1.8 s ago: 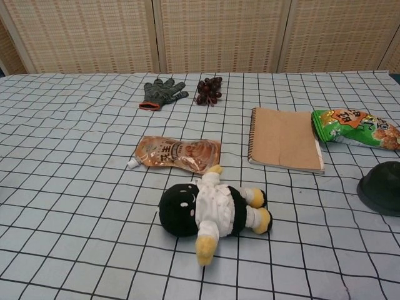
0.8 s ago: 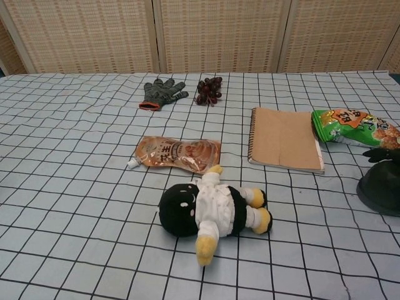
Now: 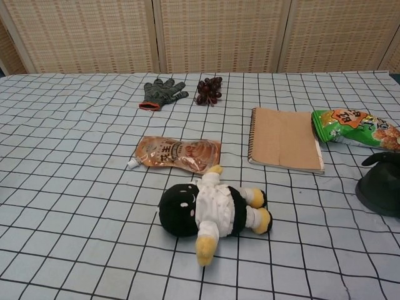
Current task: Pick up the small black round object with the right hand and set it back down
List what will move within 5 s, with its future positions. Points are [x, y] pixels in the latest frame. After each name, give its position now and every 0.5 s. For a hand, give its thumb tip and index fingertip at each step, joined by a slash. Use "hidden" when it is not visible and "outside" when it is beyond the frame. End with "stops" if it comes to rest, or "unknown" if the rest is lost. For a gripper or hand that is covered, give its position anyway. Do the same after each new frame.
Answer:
black round bowl: [384, 189] [382, 182] [381, 141] [387, 123] [396, 133] [377, 98] [367, 122] [344, 133] [357, 137] [356, 131] [365, 158]
black round lid with white label: [383, 196] [381, 189] [377, 147] [382, 129] [394, 137] [368, 107] [359, 128] [338, 140] [354, 143] [351, 139] [362, 165]
right robot hand: [398, 207]/[362, 164] [395, 205]/[363, 161] [392, 170]/[365, 115] [395, 152]/[371, 96] [399, 161]/[379, 111] [386, 134]/[361, 69] [374, 152]/[348, 99] [350, 161]/[322, 115] [367, 163]/[337, 119] [363, 160]/[334, 112] [374, 184]/[345, 140]

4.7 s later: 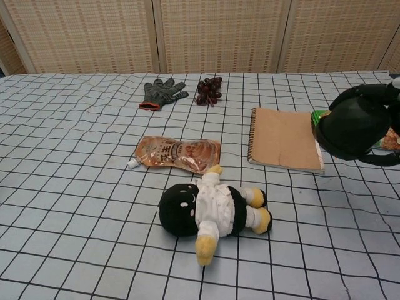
black round bowl: [352, 128] [374, 178] [377, 186] [377, 187] [379, 186] [386, 178] [392, 182] [392, 189] [392, 186] [392, 177] hidden
black round lid with white label: [346, 136] [372, 184] [376, 193] [376, 194] [378, 192] [385, 184] [390, 190] [390, 197] stops
right robot hand: [358, 158]/[329, 109] [386, 201]/[355, 161] [395, 207]/[354, 157] [398, 206]/[353, 155] [397, 204]/[364, 162] [399, 198]/[374, 152] [399, 204]/[381, 156] [399, 207]/[378, 161] [399, 204]/[382, 159] [399, 194]/[384, 148] outside

